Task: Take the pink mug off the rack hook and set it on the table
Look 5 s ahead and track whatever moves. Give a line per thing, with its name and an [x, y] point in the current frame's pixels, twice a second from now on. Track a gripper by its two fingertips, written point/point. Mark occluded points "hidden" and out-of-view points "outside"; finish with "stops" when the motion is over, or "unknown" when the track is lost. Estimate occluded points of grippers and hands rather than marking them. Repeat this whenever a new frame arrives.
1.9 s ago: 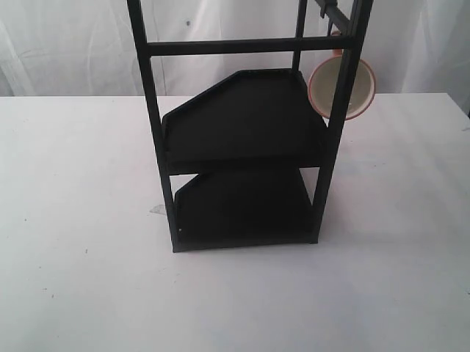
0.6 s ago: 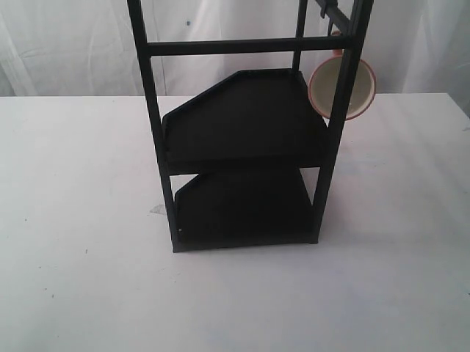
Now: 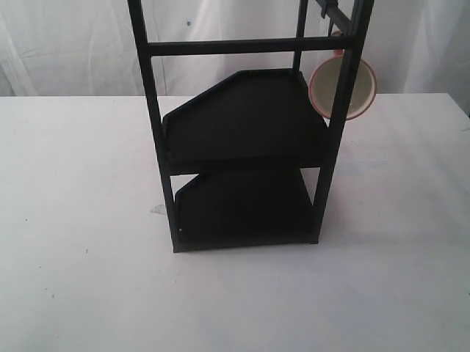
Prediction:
pink mug: [341, 84] [341, 84] [341, 84] [341, 84] [341, 84] [341, 84] [342, 84] [341, 85] [341, 80] [343, 76] [348, 78]
black tiered rack: [245, 126] [245, 126] [245, 126] [245, 126] [245, 126] [245, 126] [245, 126] [242, 127] [234, 129] [230, 130] [229, 130]
robot's right gripper: outside [441, 168]/[441, 168] [405, 133]/[438, 133] [398, 95]/[434, 99] [381, 61]/[415, 65] [365, 81]/[397, 84] [357, 101]/[382, 106] [366, 103]/[370, 104] [371, 88]/[375, 88] [375, 82]/[378, 83] [381, 84]/[385, 84]

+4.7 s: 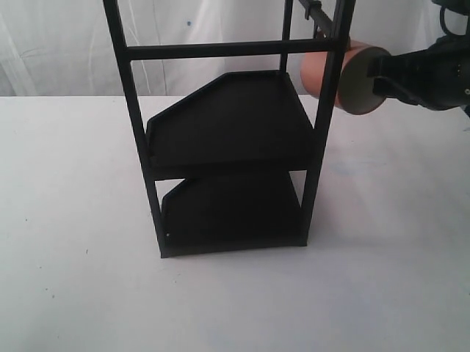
pink mug: [344, 76] [351, 75] [358, 60] [366, 49] [378, 46] [407, 53] [409, 90] [389, 144] [367, 183] [358, 208] [356, 217]
black tiered rack: [229, 130] [229, 130] [226, 130] [220, 129] [220, 129] [220, 129] [220, 129] [220, 129] [220, 129] [219, 129] [214, 128]
robot's right gripper: [376, 83]/[379, 83] [382, 86]/[386, 86] [392, 58]/[395, 59] [401, 51]/[404, 51] [412, 44]/[416, 44] [439, 55]/[442, 55] [433, 86]/[436, 86] [434, 144]/[437, 144] [395, 178]/[398, 177] [383, 202]/[386, 202] [392, 205]/[395, 204]

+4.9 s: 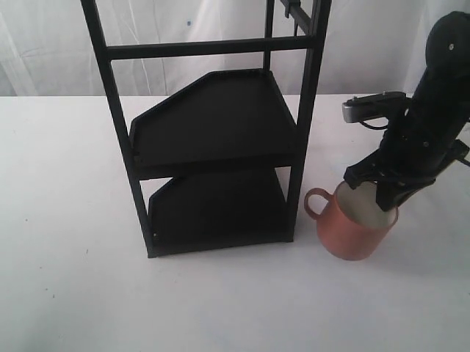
pink mug: [355, 219] [362, 210] [357, 211] [352, 213] [348, 214] stops
robot's right gripper: [383, 206]/[386, 205] [391, 197]/[394, 197] [383, 194]/[386, 194] [376, 202]/[378, 202] [375, 202]/[378, 202] [368, 202]/[382, 199] [360, 192]/[382, 187] [384, 140]/[390, 139] outside outside outside

